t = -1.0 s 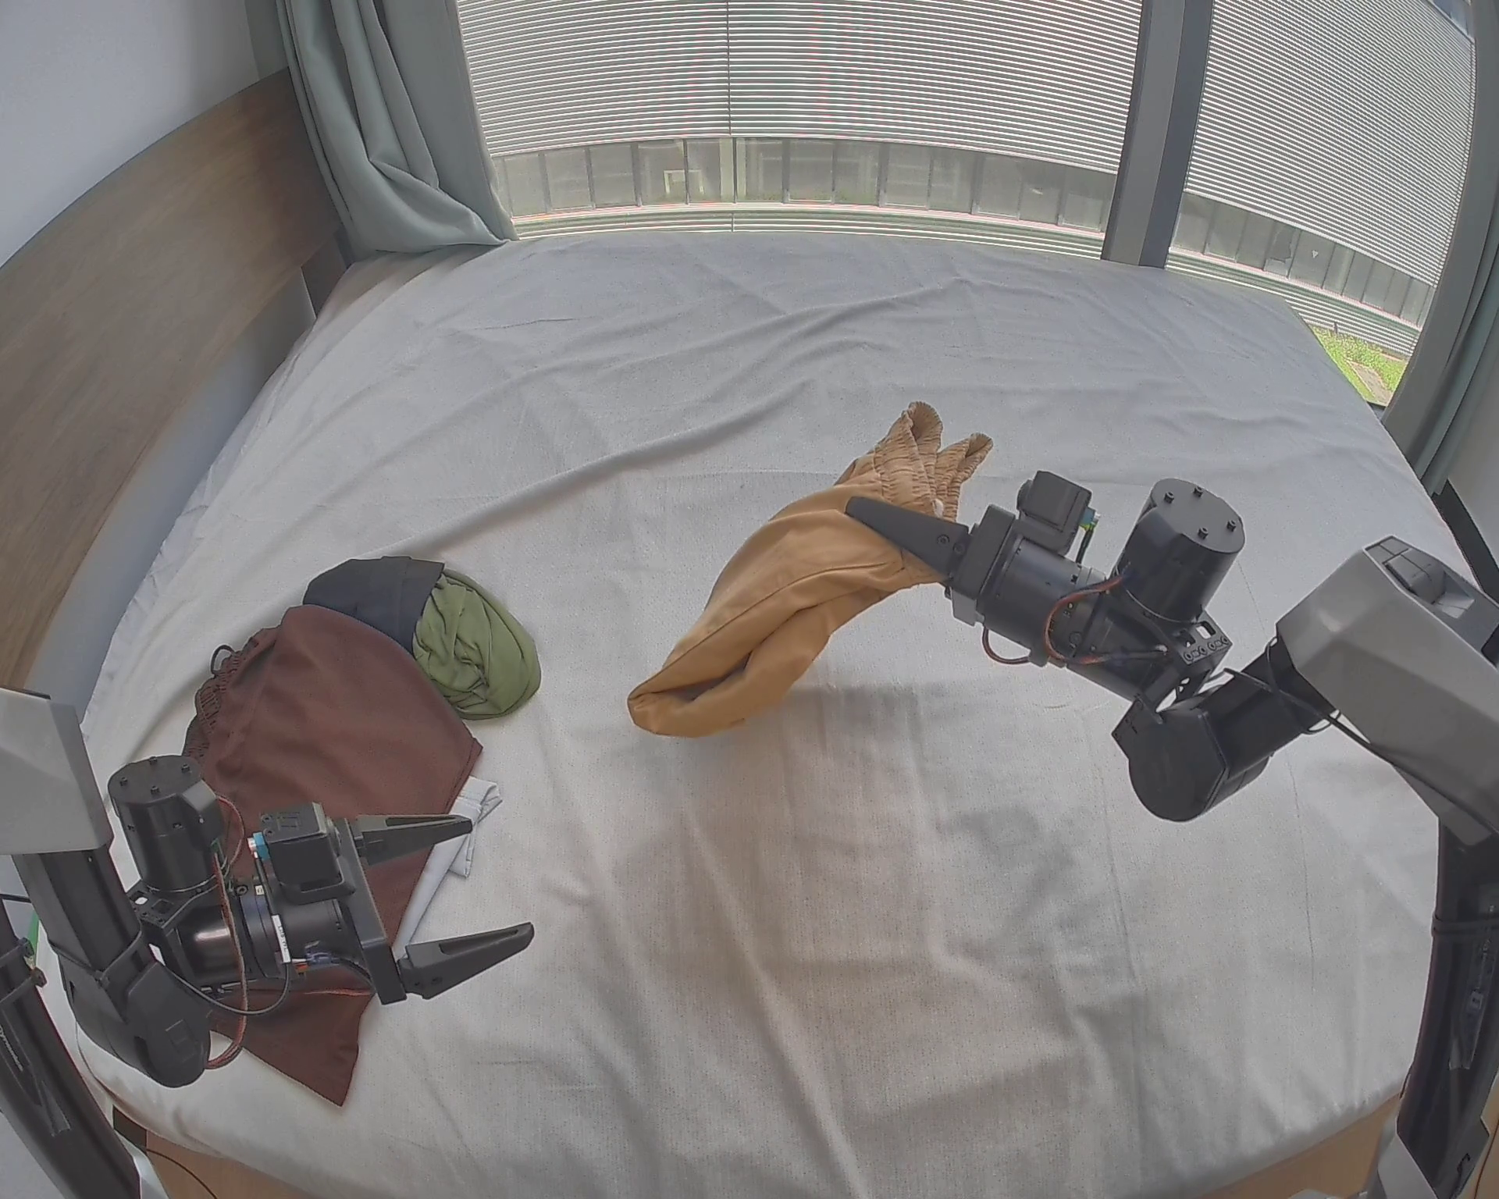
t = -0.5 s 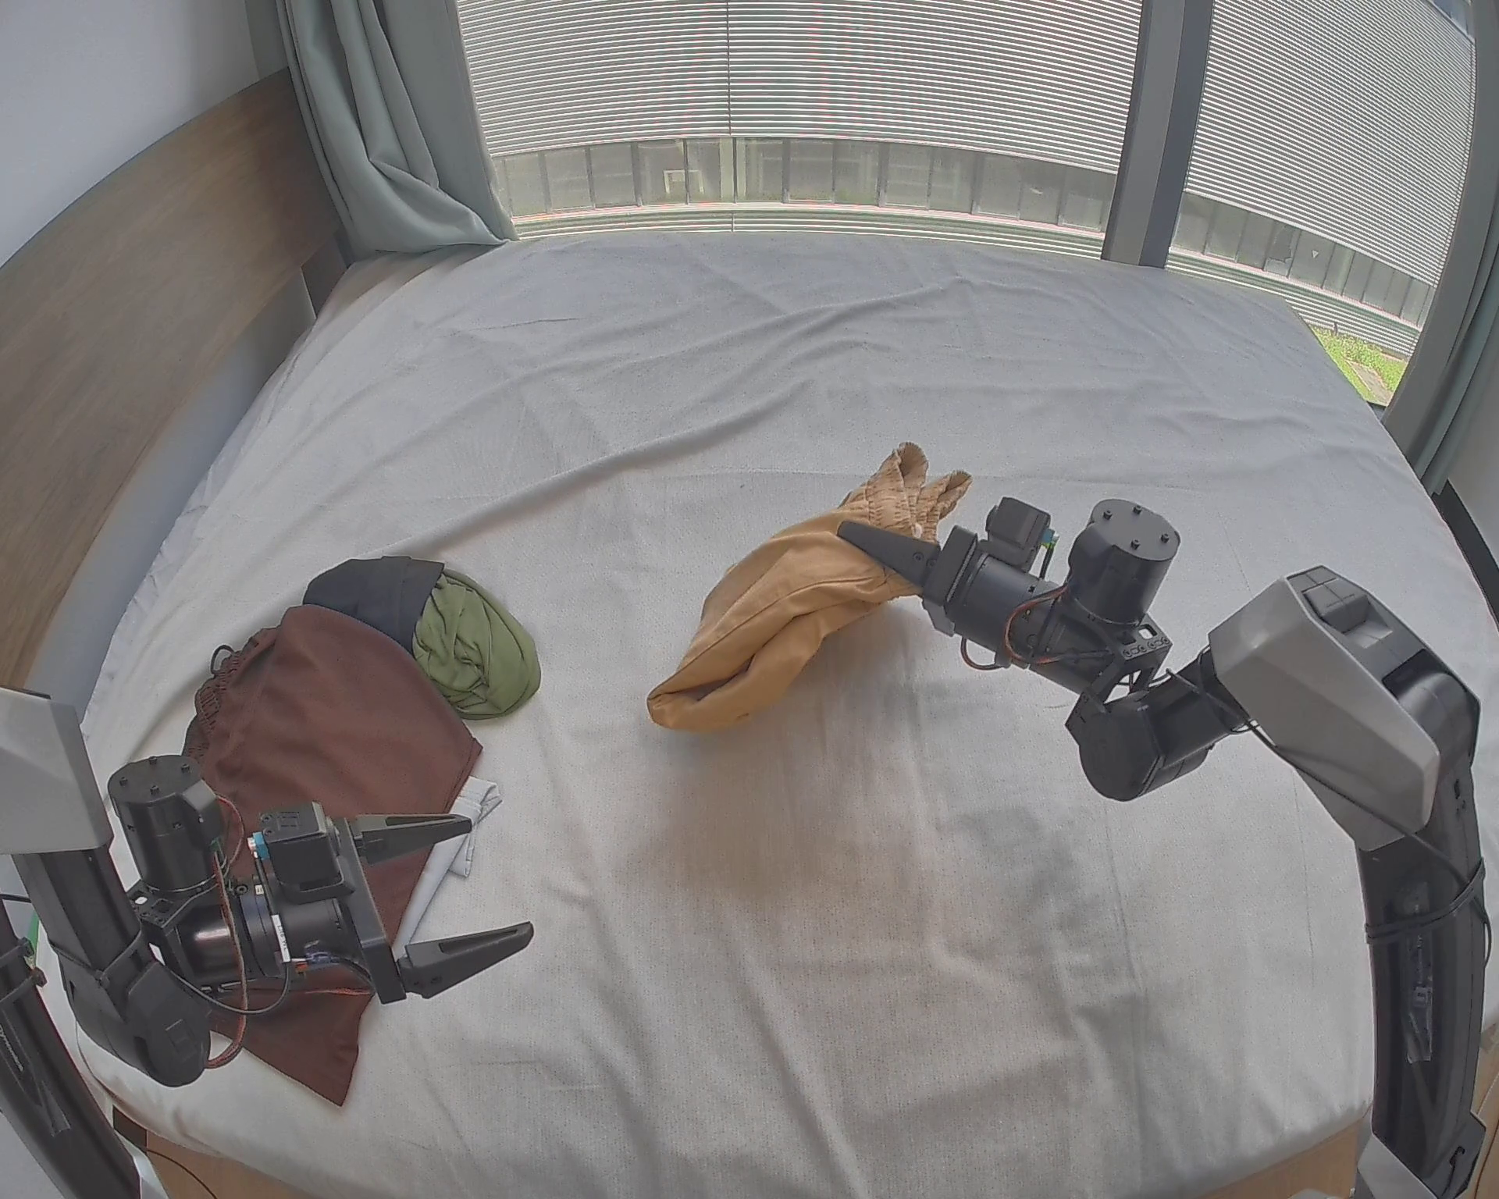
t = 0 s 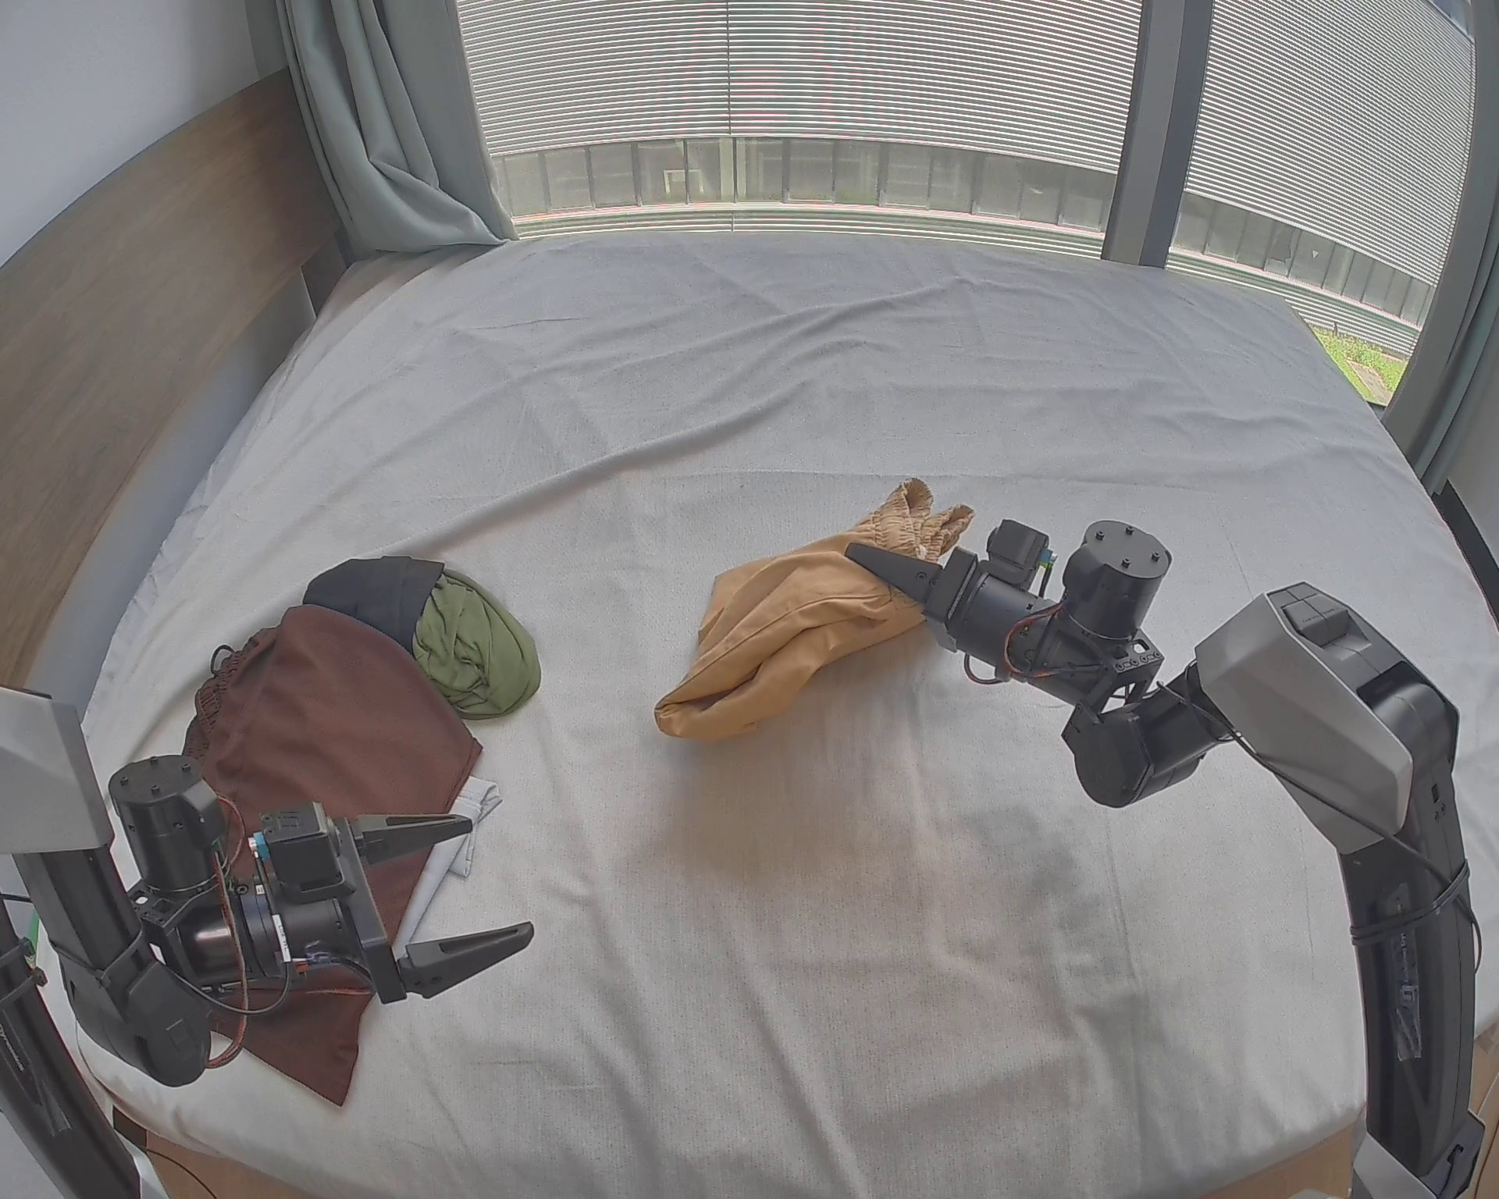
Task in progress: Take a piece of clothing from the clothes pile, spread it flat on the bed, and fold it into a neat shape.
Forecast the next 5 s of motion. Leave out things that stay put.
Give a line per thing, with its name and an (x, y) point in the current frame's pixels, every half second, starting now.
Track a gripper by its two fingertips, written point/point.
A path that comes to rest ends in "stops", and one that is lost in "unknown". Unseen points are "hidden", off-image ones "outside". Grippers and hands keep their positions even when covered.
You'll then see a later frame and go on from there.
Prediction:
tan shorts: (806, 616) (802, 588) (799, 602) (809, 640) (823, 652) (827, 656) stops
robot's right gripper: (852, 547)/(859, 556) (841, 466)/(847, 476) (843, 538)/(850, 547) (882, 625)/(889, 633) (898, 658)/(905, 666) (890, 668)/(914, 691) (894, 735)/(936, 755) (866, 784)/(913, 793) (849, 616)/(887, 641) (868, 572)/(905, 605) (876, 642)/(917, 667)

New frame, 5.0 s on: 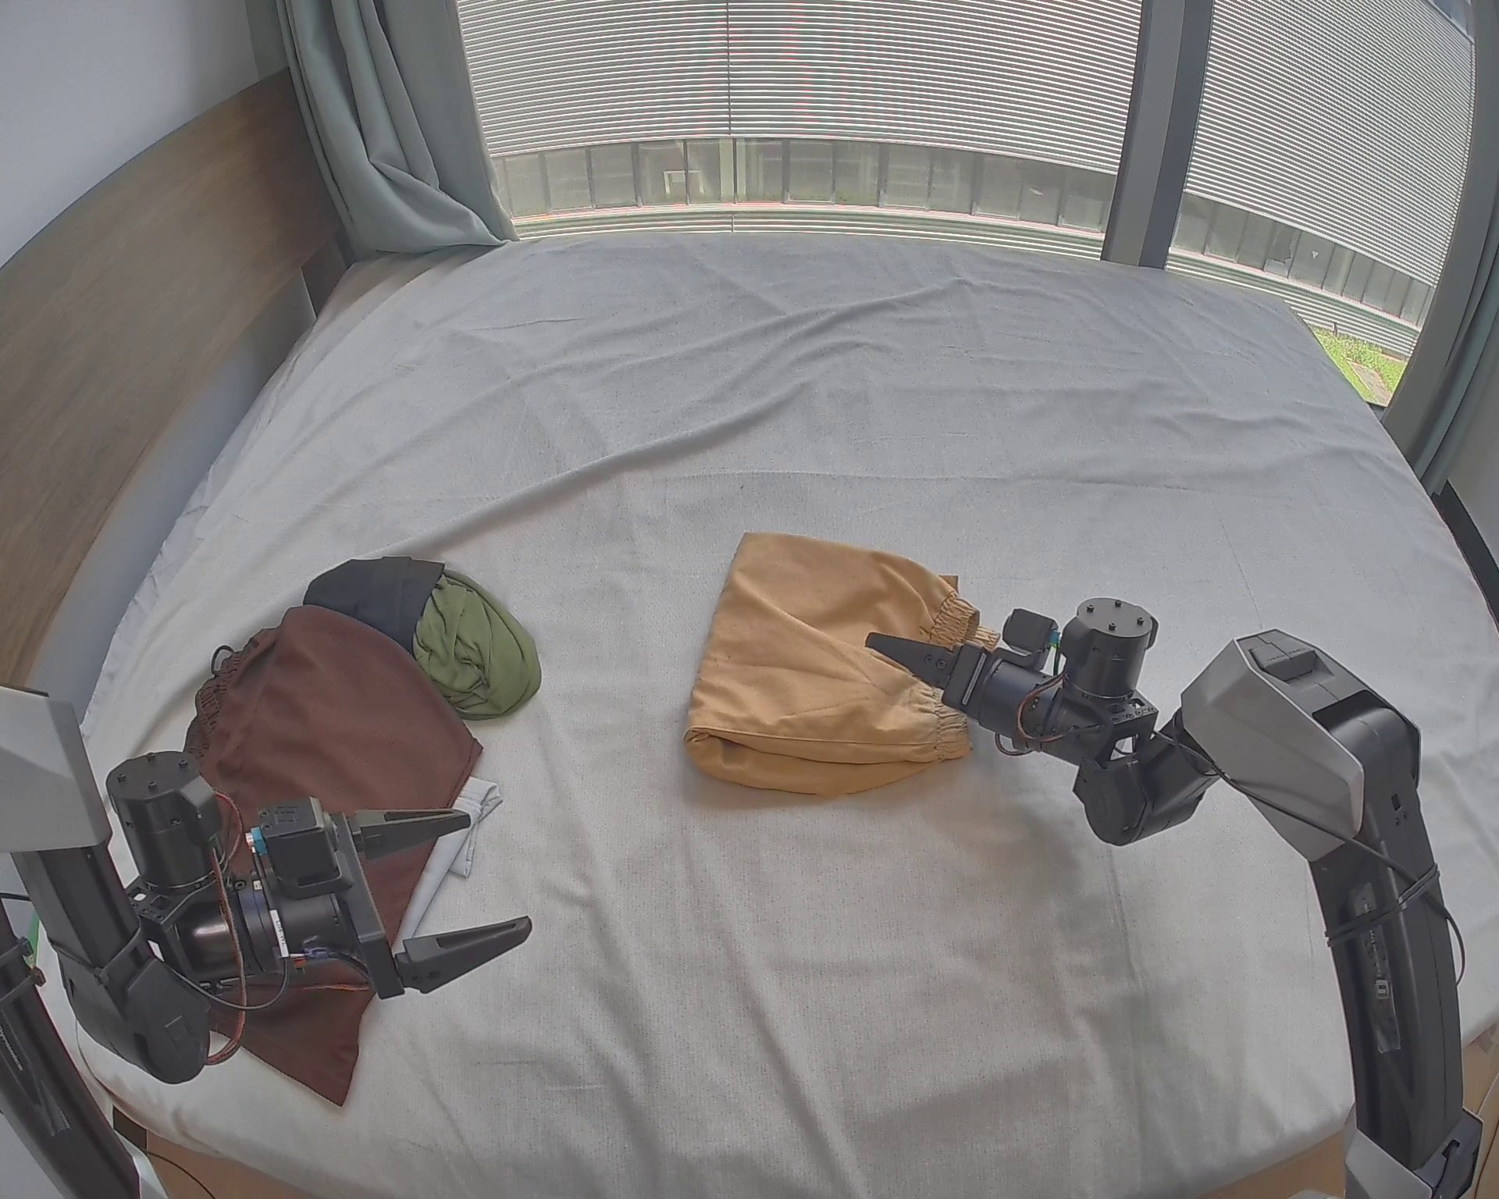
robot's left gripper: (469, 823)/(526, 926) (473, 822)/(529, 925) (486, 819)/(541, 928) (529, 829)/(581, 959) (552, 858)/(597, 1033) (472, 848)/(527, 1066) (383, 939)/(457, 1123) (306, 1067)/outside (229, 1106)/outside (172, 1054)/outside (110, 1011)/(219, 1117)
robot's right gripper: (876, 642)/(917, 667) (873, 626)/(916, 653) (900, 670)/(953, 675) (1015, 783)/(1074, 735) (1152, 803)/(1214, 730) (1254, 802)/(1313, 703) (1358, 872)/(1405, 751) (1380, 1085)/(1420, 951) (1411, 1043)/(1479, 921) (1400, 1017)/(1481, 941) (1409, 1007)/(1489, 950)

